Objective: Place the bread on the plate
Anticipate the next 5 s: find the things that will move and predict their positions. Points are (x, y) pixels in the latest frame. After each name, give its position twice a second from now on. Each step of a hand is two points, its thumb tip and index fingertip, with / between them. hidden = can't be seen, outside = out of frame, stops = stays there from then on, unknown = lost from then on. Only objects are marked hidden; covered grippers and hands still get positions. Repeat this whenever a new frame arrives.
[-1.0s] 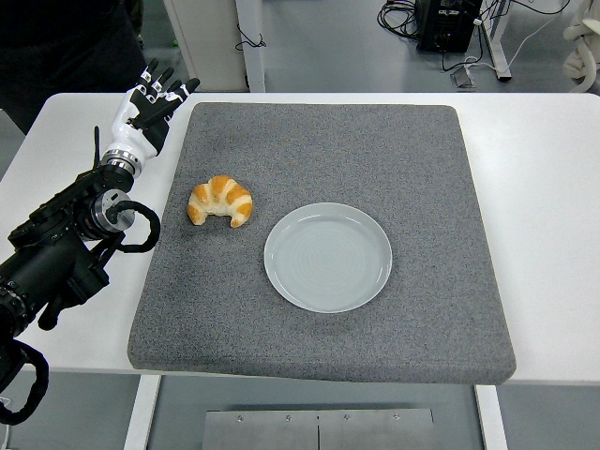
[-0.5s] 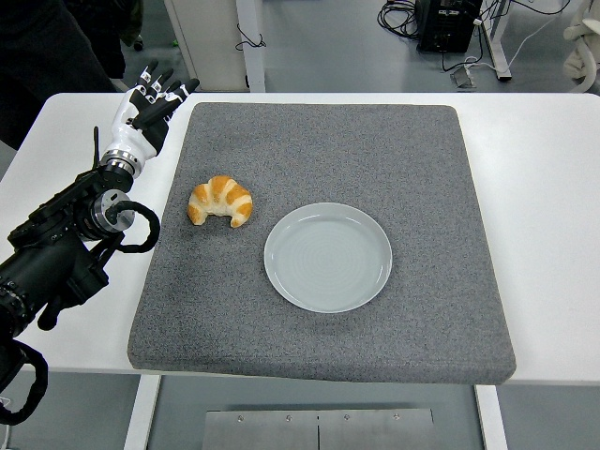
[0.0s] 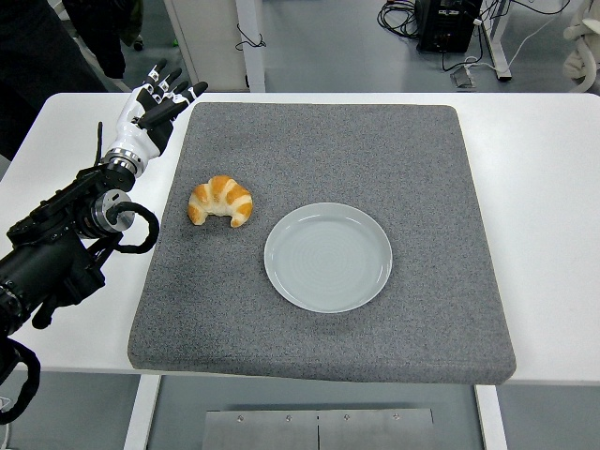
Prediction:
golden croissant: (220, 200) (220, 200) (220, 200) (220, 200) (220, 200) (220, 200) (220, 200) (220, 200) (221, 200) (222, 185) (224, 147)
white and black robot hand: (205, 85)/(164, 62) (214, 95)/(179, 50) (221, 133)/(204, 63) (210, 176)/(217, 94) (210, 203)/(231, 123) (210, 219)/(234, 142) (217, 226)/(242, 150) (218, 229)/(245, 159) (225, 223)/(247, 167) (231, 204)/(251, 162) (231, 166)/(250, 125)

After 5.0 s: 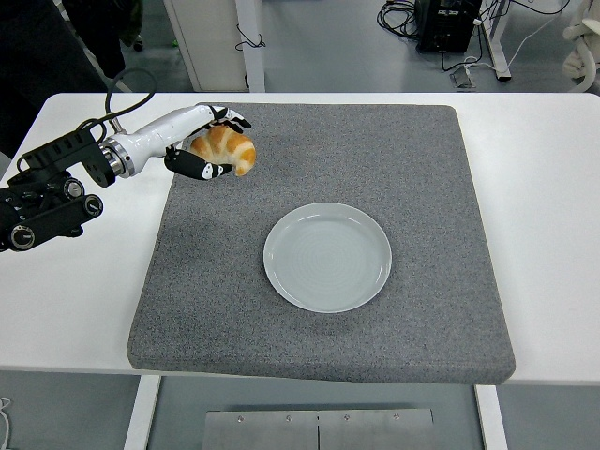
golden croissant: (223, 148) (235, 115) (274, 114) (321, 154) (341, 193) (339, 222) (335, 243) (331, 250) stops
white and black robot hand: (231, 168)/(249, 127) (243, 136)/(264, 91) (282, 136)/(306, 90) (324, 176)/(359, 132) (343, 215)/(383, 174) (341, 241)/(382, 203) (338, 261)/(376, 226) (335, 269)/(377, 222) (334, 265)/(382, 192) (340, 215)/(368, 124) (314, 122)/(302, 30)

